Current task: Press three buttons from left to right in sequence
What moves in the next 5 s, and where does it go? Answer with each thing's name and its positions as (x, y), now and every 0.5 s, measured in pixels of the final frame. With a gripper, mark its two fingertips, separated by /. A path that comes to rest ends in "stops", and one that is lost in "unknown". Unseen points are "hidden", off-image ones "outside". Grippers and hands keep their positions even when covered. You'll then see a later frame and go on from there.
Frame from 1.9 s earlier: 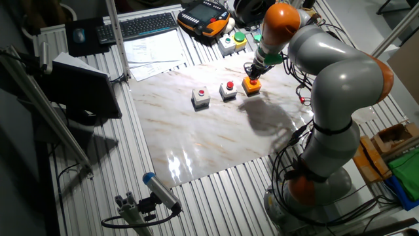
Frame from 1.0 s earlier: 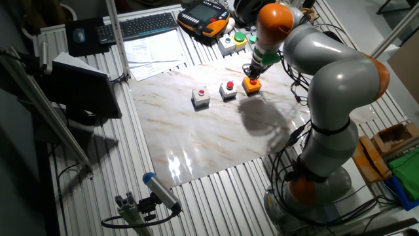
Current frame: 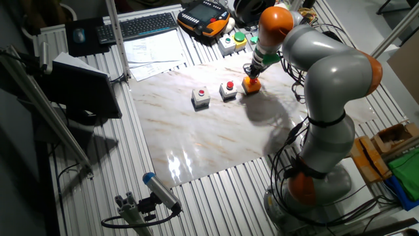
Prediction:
gripper: (251, 77)/(251, 77) (252, 78)/(252, 78) (253, 79)/(253, 79) (253, 80)/(253, 79) (252, 80)/(252, 80) (252, 78)/(252, 78) (246, 77)/(246, 77) (239, 78)/(240, 78) (234, 80)/(234, 80) (231, 82)/(231, 82) (230, 83)/(230, 83)

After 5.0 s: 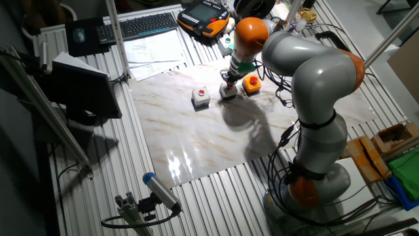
gripper: (230, 83)/(230, 83) (229, 84)/(229, 84) (228, 84)/(229, 84) (229, 83)/(229, 83) (232, 81)/(232, 81) (230, 82)/(230, 82) (230, 82)/(230, 82) (229, 82)/(229, 82) (219, 82)/(219, 82) (209, 84)/(209, 84) (203, 85)/(209, 84)

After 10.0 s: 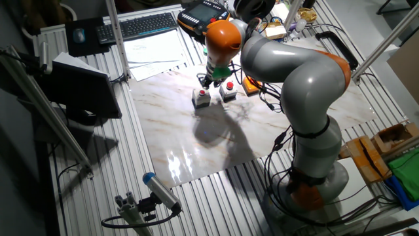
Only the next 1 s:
gripper: (207, 87)/(214, 86) (215, 83)/(216, 83) (223, 79)/(223, 79)

